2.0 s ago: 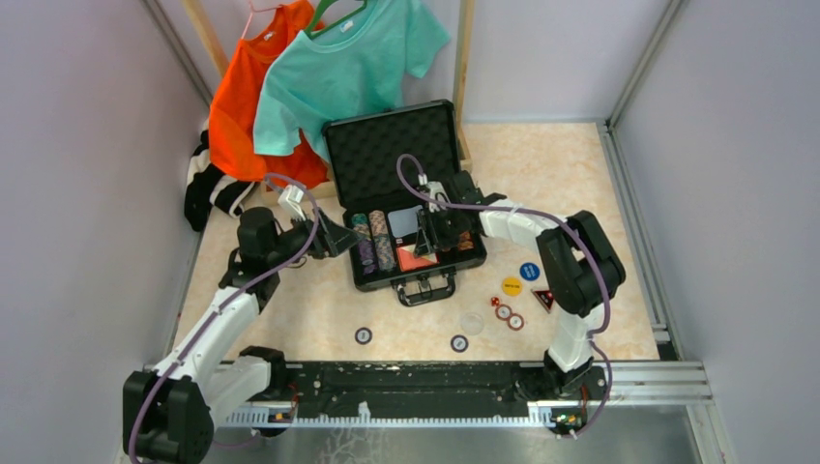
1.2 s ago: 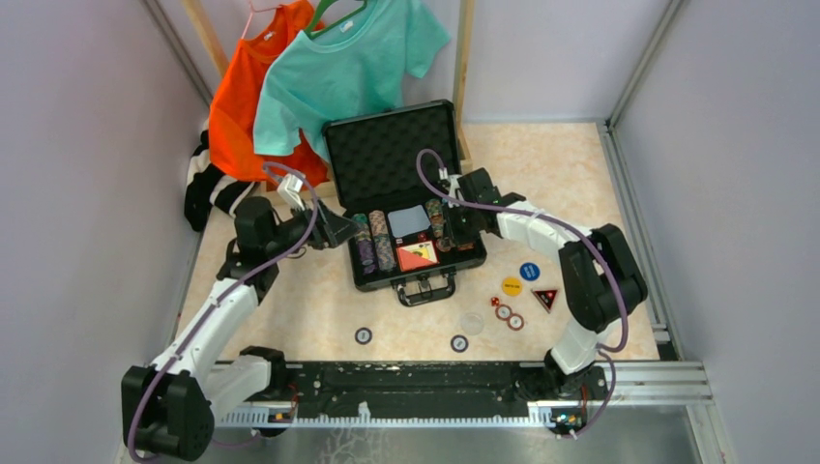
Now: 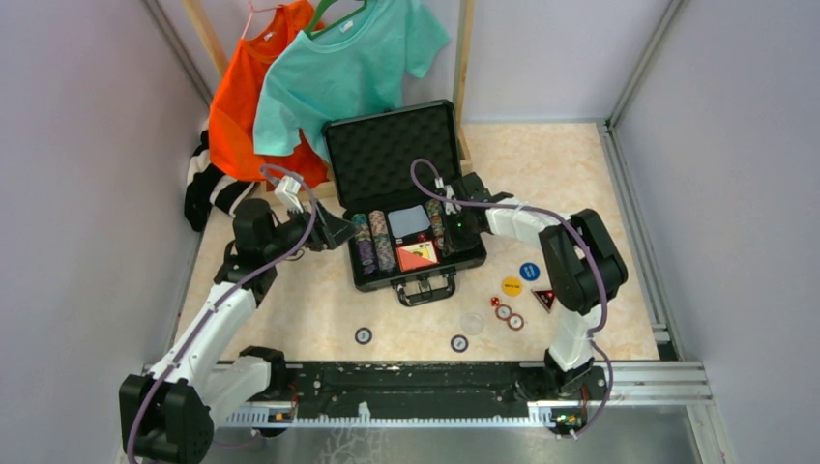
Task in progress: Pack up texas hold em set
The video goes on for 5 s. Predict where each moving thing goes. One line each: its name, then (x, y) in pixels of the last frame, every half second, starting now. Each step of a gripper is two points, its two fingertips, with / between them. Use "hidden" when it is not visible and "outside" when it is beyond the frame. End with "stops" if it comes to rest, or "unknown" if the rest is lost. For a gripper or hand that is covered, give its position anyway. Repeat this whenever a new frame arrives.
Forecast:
robot's left gripper: (345, 226)/(360, 226) (345, 226)/(360, 226) (345, 227)/(360, 226) (345, 227)/(360, 227) (345, 227)/(360, 227) (345, 227)/(360, 227) (346, 227)/(361, 227) (344, 231)/(363, 227) (348, 221)/(375, 218) (343, 224)/(371, 221) (343, 226)/(370, 224)
robot's right gripper: (444, 255)/(444, 255) (442, 252)/(442, 252) (442, 252)/(442, 252) (441, 252)/(441, 252) (438, 245)/(438, 245) (438, 243)/(438, 243) (433, 234)/(433, 234) (449, 223)/(478, 216) (479, 275)/(502, 275) (481, 289)/(497, 289) (484, 298)/(500, 298)

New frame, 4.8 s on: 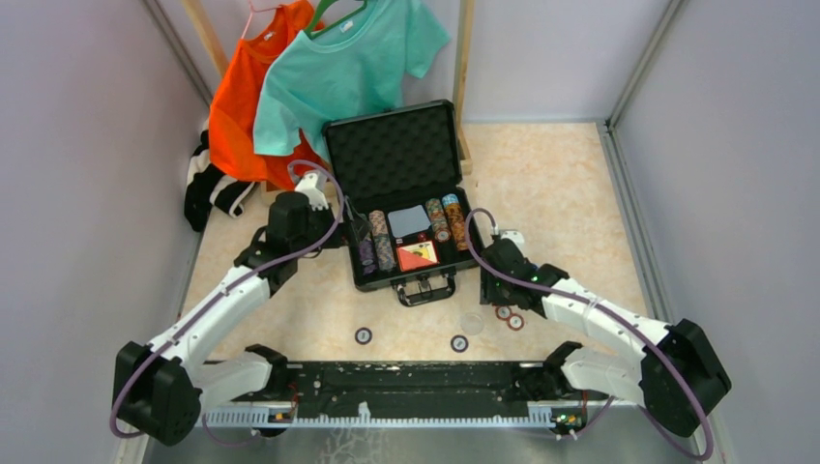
robot's right gripper: (483, 295)/(499, 295) (486, 301)/(501, 301) (490, 301)/(500, 301) (493, 300)/(499, 299) (483, 273)/(489, 272) (443, 233)/(448, 232) (412, 228)/(417, 227) (410, 232)/(415, 231) (412, 237)/(416, 235) (407, 237)/(419, 233) (419, 232)/(444, 225)

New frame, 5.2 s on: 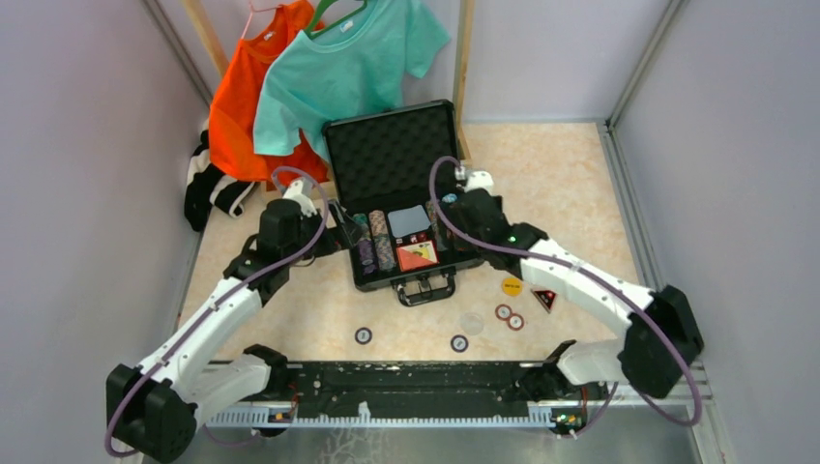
robot's right gripper: (442, 233)/(478, 228) (495, 272)/(525, 276) (459, 312)/(489, 307) (454, 315)/(485, 310) (453, 322)/(483, 318) (458, 320)/(483, 318) (459, 322)/(484, 320) (461, 323)/(481, 321) (461, 319)/(481, 317) (449, 284)/(468, 282) (425, 244)/(443, 241)

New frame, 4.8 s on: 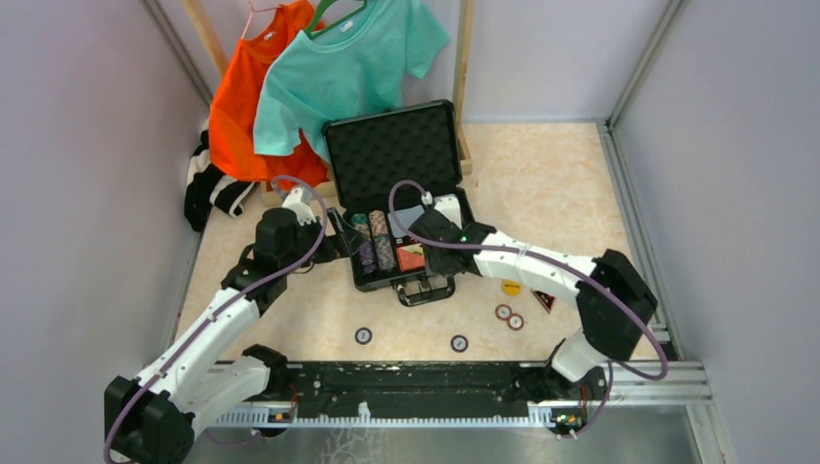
robot's left gripper: (338, 241)/(365, 235) (334, 240)/(362, 234) (331, 241)/(360, 235) (334, 242)/(362, 236) (340, 241)/(367, 236) (359, 241)/(386, 240) (367, 241)/(394, 241) stops
robot's right gripper: (436, 264)/(454, 261) (416, 224)/(433, 220) (397, 211)/(426, 202) (463, 223)/(497, 222) (503, 271)/(536, 276) (508, 278)/(541, 288) (510, 287)/(543, 299) (514, 291)/(549, 305) (525, 284)/(558, 301) (525, 281)/(557, 297) (521, 281)/(552, 296)

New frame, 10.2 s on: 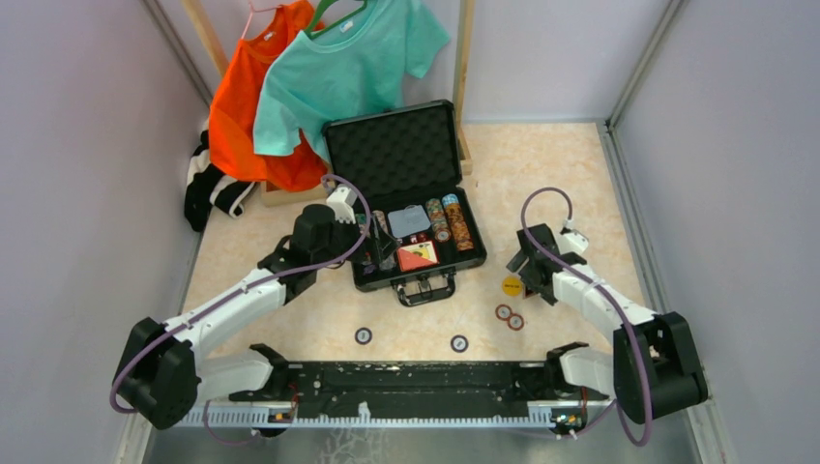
robot's right gripper: (520, 270)/(546, 291) (523, 264)/(545, 288) (521, 262)/(545, 285) (513, 254)/(538, 272) (509, 245)/(536, 259) (514, 272)/(544, 282) (511, 277)/(541, 283) (515, 272)/(542, 279) (513, 269)/(542, 277) (507, 272)/(537, 280) (509, 276)/(539, 283)

